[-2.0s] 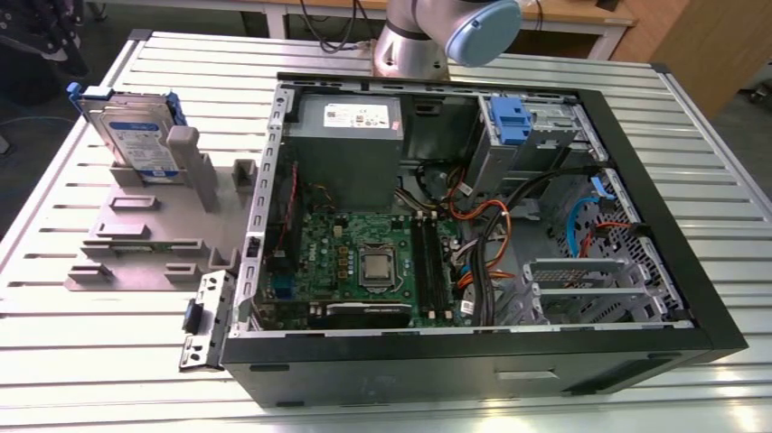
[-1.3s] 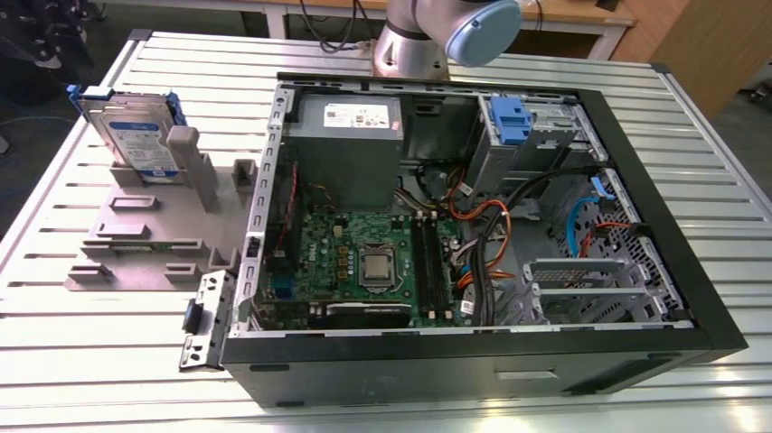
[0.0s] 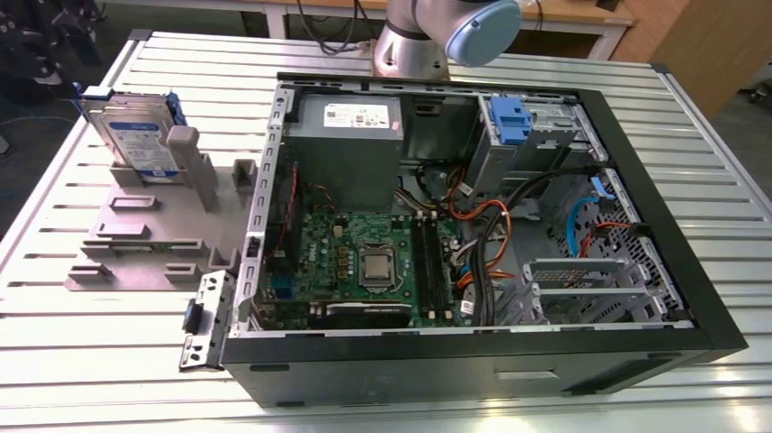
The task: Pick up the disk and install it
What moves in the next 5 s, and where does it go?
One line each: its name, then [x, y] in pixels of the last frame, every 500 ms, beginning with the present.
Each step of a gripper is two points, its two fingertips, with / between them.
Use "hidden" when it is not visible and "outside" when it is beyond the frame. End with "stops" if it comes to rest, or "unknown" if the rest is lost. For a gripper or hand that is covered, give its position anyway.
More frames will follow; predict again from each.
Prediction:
gripper: [95, 66]/[72, 97] [97, 69]/[75, 100] [99, 72]/[78, 102] [101, 74]/[80, 104] [103, 76]/[83, 106] [105, 78]/[85, 108] [107, 81]/[87, 111] [109, 82]/[89, 112] [110, 84]/[91, 114] stops

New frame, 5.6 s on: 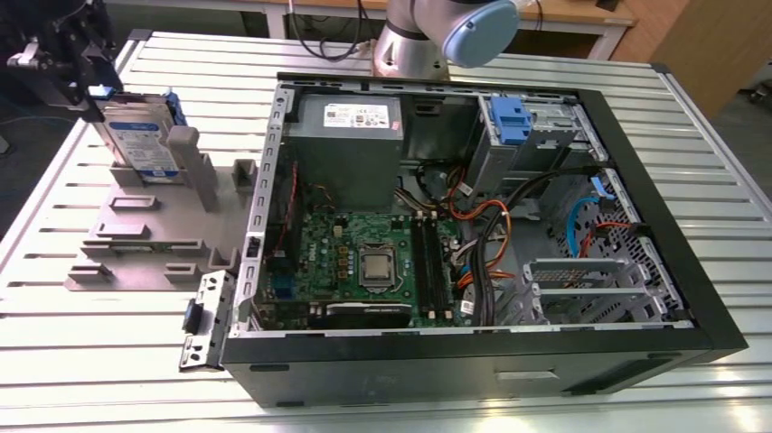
gripper: [115, 91]/[97, 120] [117, 94]/[99, 123] [118, 99]/[103, 124] [118, 104]/[105, 125] stops

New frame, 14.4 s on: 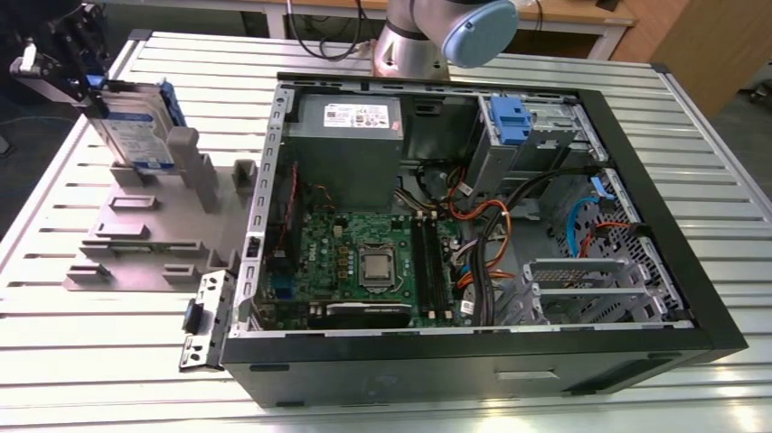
hard disk in blue caddy: [134, 126] [133, 124] [133, 122] [132, 120] [131, 118] [130, 117] [130, 116] [129, 114] [128, 112] stops
gripper: [109, 103]/[100, 117] [108, 101]/[99, 115] [106, 98]/[97, 113] [105, 97]/[96, 111] [104, 95]/[95, 109] [103, 93]/[93, 108] [102, 92]/[92, 106] [101, 90]/[91, 104] [99, 87]/[89, 102] [98, 85]/[88, 99] [96, 82]/[86, 96]

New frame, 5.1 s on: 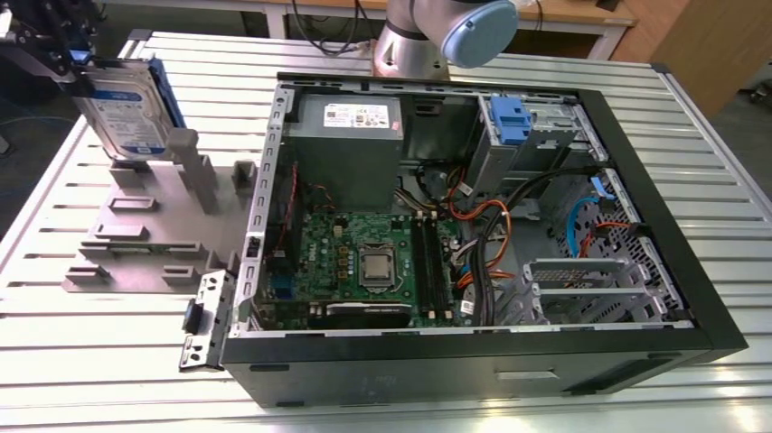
hard disk in blue caddy: [127, 107] [126, 105] [124, 102] [123, 100] [122, 97] [121, 95] [120, 94] [119, 93] stops
gripper: [96, 81]/[86, 96] [94, 78]/[84, 93] [92, 75]/[82, 89] [90, 71]/[79, 86] [88, 68]/[77, 82] [87, 66]/[76, 80] [86, 64]/[75, 78] [85, 63]/[74, 77] [84, 61]/[72, 75] stops

